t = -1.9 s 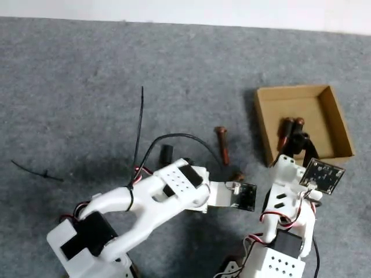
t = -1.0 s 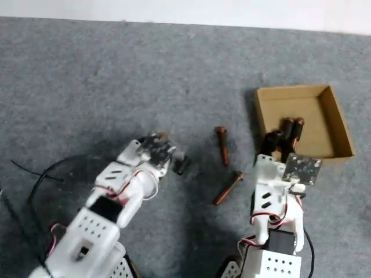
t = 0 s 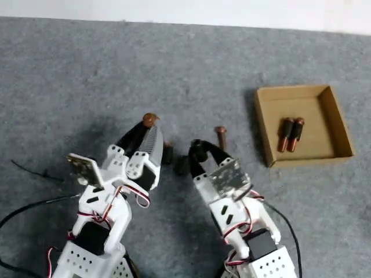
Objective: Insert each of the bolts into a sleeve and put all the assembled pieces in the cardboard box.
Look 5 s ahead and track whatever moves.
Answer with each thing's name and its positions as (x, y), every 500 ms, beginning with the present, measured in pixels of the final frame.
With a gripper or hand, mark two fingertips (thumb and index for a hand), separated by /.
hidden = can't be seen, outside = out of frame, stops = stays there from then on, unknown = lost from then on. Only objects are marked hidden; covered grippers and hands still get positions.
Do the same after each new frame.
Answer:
copper bolt: (158, 130) (159, 131) (165, 136) (171, 142) (176, 148) (180, 151) (183, 153) (192, 155) (208, 150) (224, 144) (237, 140)
black sleeve: (199, 151) (187, 156) (187, 158) (186, 160) (186, 161) (188, 161) (189, 159) (191, 154) (207, 148) (223, 142) (236, 137)
left gripper: (146, 122)/(158, 121) (147, 123)/(157, 122) (155, 128)/(165, 127) (162, 134)/(172, 133) (166, 140)/(176, 139) (168, 142)/(179, 144) (169, 142)/(185, 145) (166, 138)/(192, 145) (155, 134)/(180, 138) (144, 130)/(168, 131) (134, 127)/(159, 125)
right gripper: (192, 148)/(205, 142) (180, 156)/(191, 148) (179, 157)/(190, 149) (179, 158)/(190, 150) (179, 162)/(194, 152) (181, 164)/(198, 153) (182, 162)/(199, 151) (186, 159)/(199, 148) (201, 151)/(214, 142) (216, 143)/(230, 137) (235, 135)/(249, 133)

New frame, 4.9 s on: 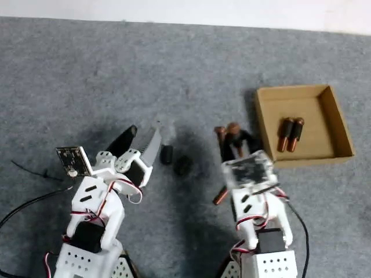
copper bolt: (237, 140) hidden hidden (314, 145) (314, 146) (314, 147) (314, 147) (314, 147) (314, 147) hidden (314, 147)
black sleeve: (236, 137) hidden hidden (318, 141) (317, 143) (317, 144) (317, 144) (317, 144) (317, 144) hidden (317, 144)
copper bolt with black sleeve: (286, 134) hidden hidden (267, 120) stops
copper bolt with black sleeve: (296, 134) hidden hidden hidden hidden (288, 135) stops
left gripper: (134, 127)/(159, 125) (134, 127)/(159, 125) (134, 127)/(159, 125) (134, 127)/(159, 125) (134, 127)/(159, 125) (134, 127)/(159, 125) (134, 127)/(159, 125) (152, 129)/(176, 131) (180, 138)/(205, 146) (190, 144)/(215, 154) (186, 142)/(213, 151)
right gripper: (228, 136)/(242, 133) (263, 133)/(277, 132) (293, 130)/(307, 133) (280, 126)/(304, 130) (254, 132)/(284, 132) (239, 153)/(265, 150) (236, 178)/(255, 175) (235, 186)/(249, 183) stops
hand on the right: outside outside outside outside outside outside outside outside (227, 185)/(221, 153) (245, 166)/(235, 142) outside

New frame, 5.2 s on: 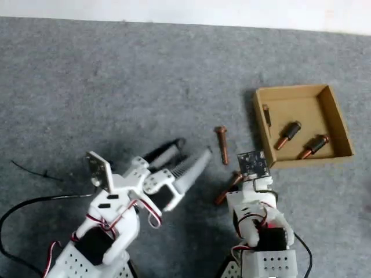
left gripper: (183, 140)/(210, 149) (136, 123)/(162, 120) (133, 128)/(158, 124) (130, 134)/(155, 128) (121, 136)/(146, 128) (97, 146)/(126, 141) (92, 149)/(122, 144) stops
right gripper: (235, 186)/(249, 183) (235, 186)/(249, 183) (235, 186)/(249, 183) (235, 186)/(249, 183) (233, 186)/(247, 183) (247, 186)/(261, 184) (241, 175)/(263, 174) (215, 168)/(240, 168) (185, 161)/(210, 164) (173, 159)/(198, 163) (174, 160)/(197, 164)

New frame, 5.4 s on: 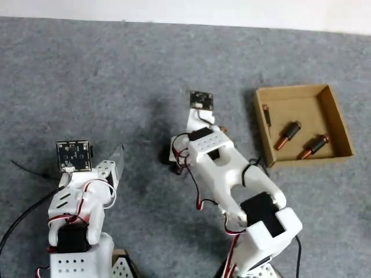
black sleeve: (180, 166) (190, 166) (204, 164) (209, 163) (211, 163) hidden hidden (246, 147) (267, 150) (283, 153) (288, 153)
left gripper: (92, 149)/(122, 144) (92, 149)/(122, 144) (92, 149)/(122, 144) (92, 149)/(122, 144) (92, 149)/(122, 144) (92, 149)/(122, 144) (92, 149)/(122, 144) (94, 149)/(124, 145) (105, 150)/(133, 150) (145, 147)/(173, 157) (179, 137)/(206, 154)
right gripper: (174, 160)/(197, 166) (184, 159)/(204, 165) (197, 160)/(216, 164) (202, 160)/(219, 164) (205, 160)/(219, 164) (212, 156)/(226, 160) (224, 150)/(237, 153) (239, 145)/(252, 148) (260, 146)/(274, 150) (276, 148)/(290, 154) (281, 149)/(294, 156)

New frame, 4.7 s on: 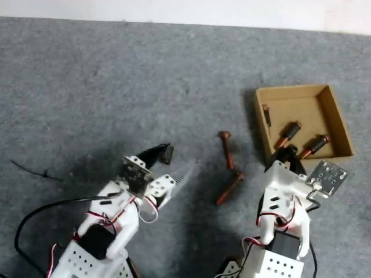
black sleeve: (288, 153) (288, 153) (288, 153) (288, 153) (288, 153) (288, 153) (288, 153) (288, 153) (288, 153) (285, 153) (270, 150)
left gripper: (169, 145)/(197, 160) (186, 133)/(213, 151) (228, 129)/(254, 145) (220, 136)/(248, 146) (213, 144)/(239, 153) (215, 149)/(240, 158) (216, 150)/(240, 155) (216, 147)/(239, 150) (217, 143)/(236, 144) (220, 142)/(232, 142) (219, 138)/(227, 140)
right gripper: (281, 149)/(294, 156) (281, 149)/(294, 156) (281, 149)/(294, 156) (281, 149)/(294, 156) (281, 149)/(294, 156) (281, 149)/(294, 156) (281, 149)/(294, 156) (281, 149)/(294, 156) (281, 149)/(294, 156) (278, 148)/(292, 155) (264, 146)/(277, 150)

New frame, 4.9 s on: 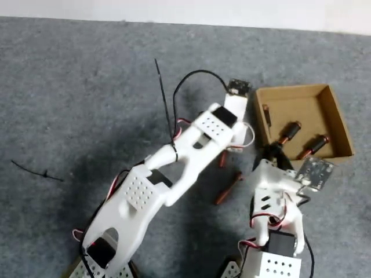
copper bolt: (225, 148) (211, 135) (196, 122) (184, 111) (178, 107) (180, 109) (191, 123) (194, 131) (196, 141) (203, 153) (212, 152)
black sleeve: (274, 151) (256, 146) (239, 141) (227, 139) (219, 142) (213, 147) (201, 153) (201, 153) (201, 153) (203, 153) (211, 151)
left gripper: (222, 141)/(230, 142) (207, 127)/(216, 128) (193, 113)/(201, 114) (180, 103)/(189, 104) (176, 104)/(185, 105) (177, 107)/(187, 106) (187, 119)/(198, 119) (189, 125)/(200, 125) (191, 134)/(202, 134) (193, 138)/(219, 148) (172, 125)/(206, 131)
right gripper: (267, 147)/(281, 151) (249, 143)/(263, 145) (232, 139)/(246, 140) (220, 137)/(234, 137) (212, 140)/(226, 138) (205, 145)/(219, 141) (193, 151)/(206, 145) (193, 151)/(206, 145) (194, 151)/(207, 145) (196, 151)/(209, 145) (203, 148)/(217, 143)

